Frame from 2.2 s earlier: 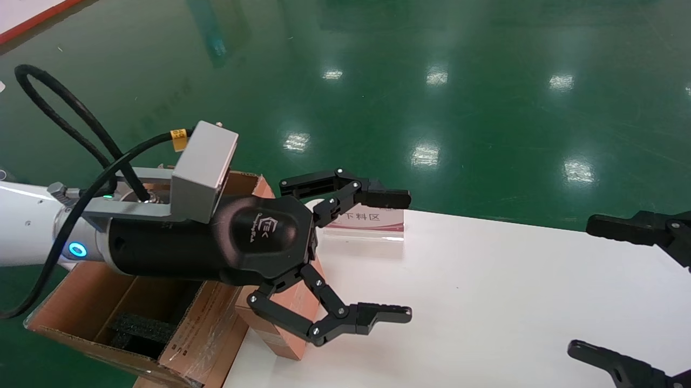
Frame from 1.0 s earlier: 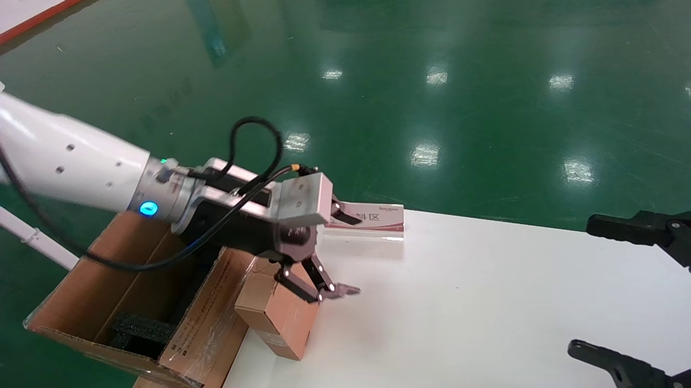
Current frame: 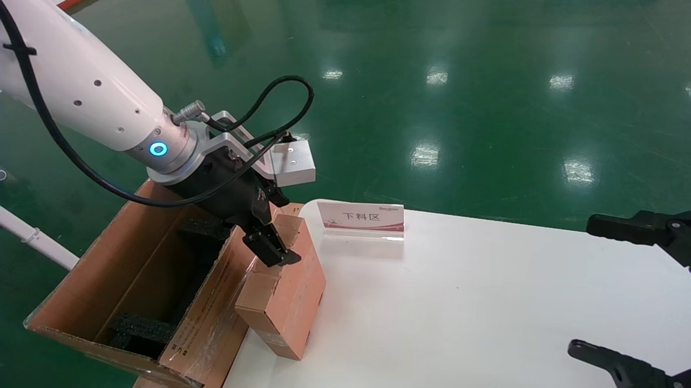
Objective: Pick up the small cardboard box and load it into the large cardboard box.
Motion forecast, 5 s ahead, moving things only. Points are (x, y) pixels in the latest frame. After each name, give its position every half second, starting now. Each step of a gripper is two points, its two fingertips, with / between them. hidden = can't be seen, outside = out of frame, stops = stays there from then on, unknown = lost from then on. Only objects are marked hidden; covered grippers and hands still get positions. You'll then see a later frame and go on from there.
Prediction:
robot's left gripper: (306, 252)/(300, 206) (289, 271)/(279, 227) (282, 272)/(268, 230) (276, 260)/(261, 219) (277, 268)/(262, 227) (282, 285)/(264, 246) (292, 291)/(271, 254) (296, 292)/(273, 257) (296, 291)/(273, 256) (296, 290)/(274, 257) (294, 287)/(278, 263)
robot's right gripper: outside/(687, 261) outside/(687, 261) outside/(687, 261) outside/(687, 261) outside/(687, 261) outside/(687, 261) outside/(687, 261) outside/(687, 261) outside/(687, 261) outside/(686, 261) (670, 380)/(672, 269)

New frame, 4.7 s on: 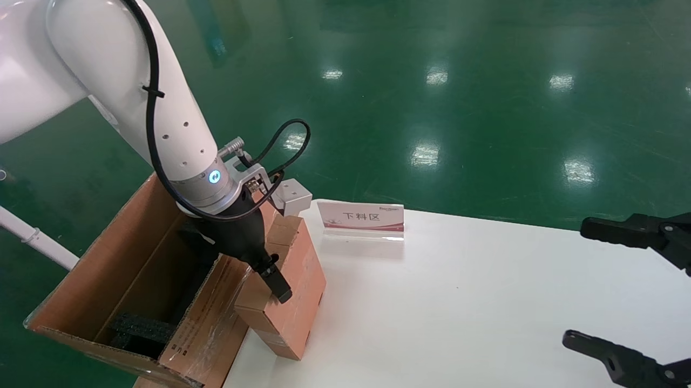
small cardboard box: (281, 286) (282, 288) (281, 286) (264, 142) (205, 108) (132, 153) (111, 202) (116, 233) (118, 246) (120, 245) (130, 242)
robot's left gripper: (296, 290)/(275, 259) (293, 285)/(280, 266) (298, 261)/(294, 254) (285, 125)/(283, 123) (202, 91)/(199, 88) (141, 139)/(139, 137) (123, 188)/(120, 186) (125, 216)/(123, 215) (125, 227)/(122, 226) (126, 225)/(124, 224) (135, 224)/(133, 223)
robot's right gripper: outside/(682, 263) (660, 364)/(663, 275) (646, 330)/(648, 296) (645, 318)/(646, 306) (647, 332)/(649, 295) (662, 367)/(665, 274) outside/(683, 263) outside/(687, 260) stops

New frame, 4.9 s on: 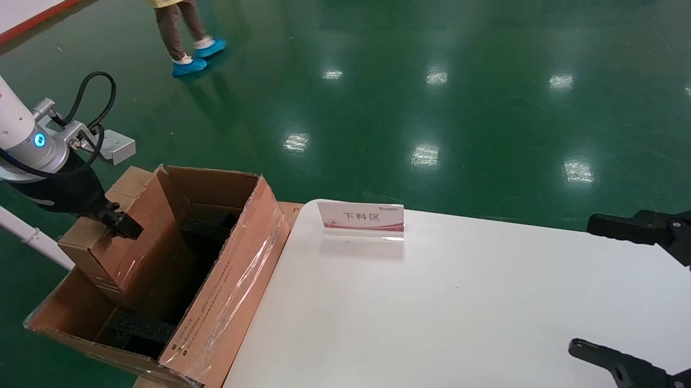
small cardboard box: (130, 241) (130, 245) (131, 246) (132, 247) (132, 249) (131, 254) (130, 259) (133, 261) (177, 297) stops
robot's left gripper: (134, 224)/(132, 222) (134, 227)/(131, 225) (131, 224)/(128, 222) (133, 222)/(131, 220) (136, 231)/(133, 230) (133, 239)/(131, 238) (134, 240)/(129, 238) (138, 242)/(123, 235) (162, 230)/(134, 215) (225, 201)/(196, 178) (265, 195)/(239, 168)

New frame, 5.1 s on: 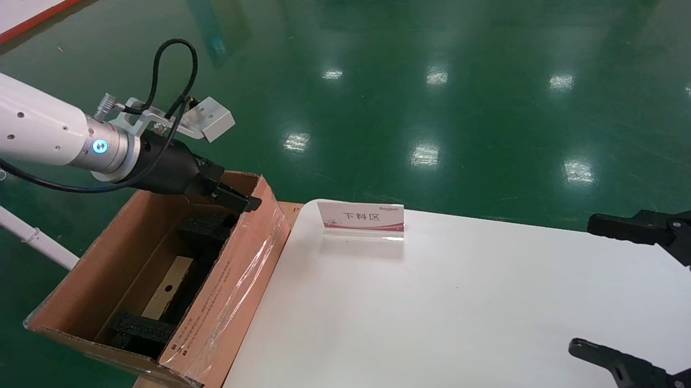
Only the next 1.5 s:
robot's left gripper: (272, 198)/(247, 170) (326, 231)/(306, 196) (381, 267)/(366, 218) unknown

